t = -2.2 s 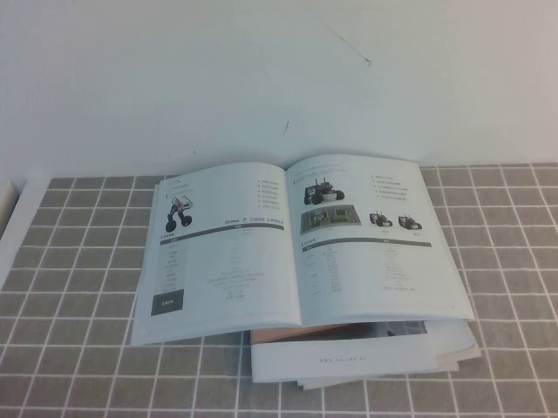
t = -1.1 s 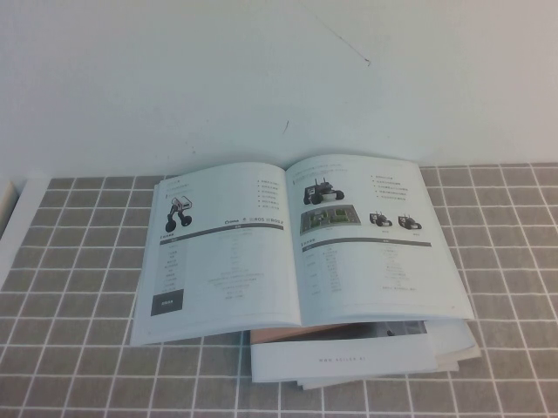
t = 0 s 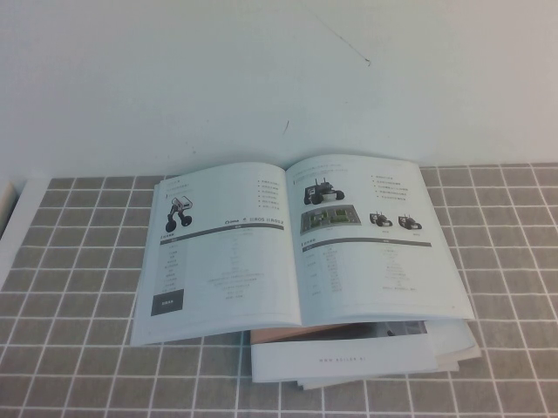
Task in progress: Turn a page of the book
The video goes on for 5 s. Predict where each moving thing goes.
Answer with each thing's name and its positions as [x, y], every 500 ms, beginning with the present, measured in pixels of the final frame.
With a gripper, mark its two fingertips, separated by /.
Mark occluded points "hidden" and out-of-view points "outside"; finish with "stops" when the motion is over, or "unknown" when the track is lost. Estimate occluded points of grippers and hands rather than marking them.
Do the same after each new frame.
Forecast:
robot's left gripper: outside outside outside outside outside outside outside [106, 245]/[106, 245] [233, 236]/[233, 236] [235, 273]/[235, 273] [235, 276]/[235, 276]
robot's right gripper: outside outside outside outside outside outside outside outside [496, 223]/[496, 223] [427, 241]/[448, 233] [410, 229]/[437, 227]

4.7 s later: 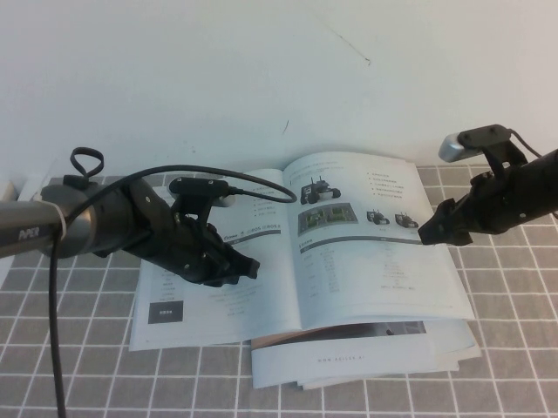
printed book page: [371, 236] [369, 234] [369, 234] [369, 234] [369, 235] [369, 238] [364, 226] [360, 214] [342, 202] [319, 191] [313, 191]
robot's left gripper: [235, 276]/[235, 276] [235, 277]/[235, 277] [235, 275]/[235, 275] [235, 275]/[235, 275] [235, 275]/[235, 275] [236, 275]/[236, 275] [236, 274]/[236, 274] [237, 274]/[237, 274] [237, 274]/[237, 274] [240, 275]/[240, 275] [250, 209]/[250, 209]
robot's right gripper: [423, 238]/[449, 228] [407, 229]/[434, 229] [399, 249]/[425, 250] [378, 222]/[398, 224] [396, 218]/[418, 215] [408, 253]/[433, 251] [412, 257]/[437, 256] [395, 229]/[417, 231] [374, 170]/[393, 177] [302, 149]/[316, 161] [298, 150]/[311, 160]

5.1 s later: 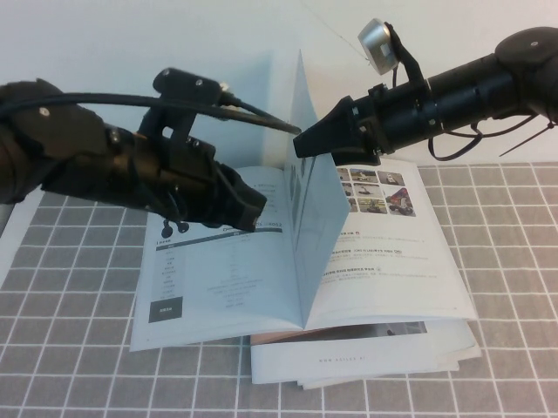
printed book page: [313, 191] [313, 191] [313, 191] [311, 190] [290, 186] [258, 187] [239, 204] [229, 229] [220, 250] stops
robot's left gripper: [261, 202]/[261, 202] [425, 258]/[425, 258] [407, 283]/[407, 283] [354, 267]/[354, 267] [315, 254]/[315, 254] [290, 273]/[290, 273] [247, 336]/[247, 336] [260, 348]/[260, 348] [234, 257]/[234, 257] [226, 303]/[226, 303] [181, 200]/[181, 200]
robot's right gripper: [298, 150]/[311, 160] [298, 150]/[311, 160] [298, 150]/[311, 160] [298, 150]/[311, 160] [294, 139]/[306, 151] [329, 134]/[344, 132] [360, 243]/[360, 243] [357, 261]/[357, 261] [339, 250]/[339, 250] [349, 258]/[349, 258] [423, 120]/[423, 120]

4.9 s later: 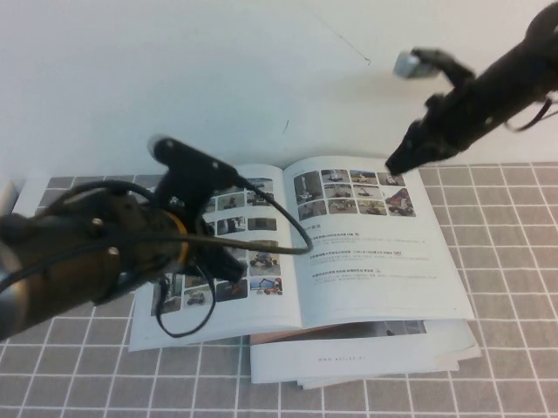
robot's left gripper: [198, 236]/[198, 236] [65, 169]/[65, 169] [92, 278]/[92, 278] [187, 312]/[187, 312] [221, 315]/[221, 315] [190, 287]/[190, 287] [155, 289]/[155, 289] [66, 325]/[66, 325] outside outside outside
robot's right gripper: [391, 171]/[391, 171] outside outside outside stops

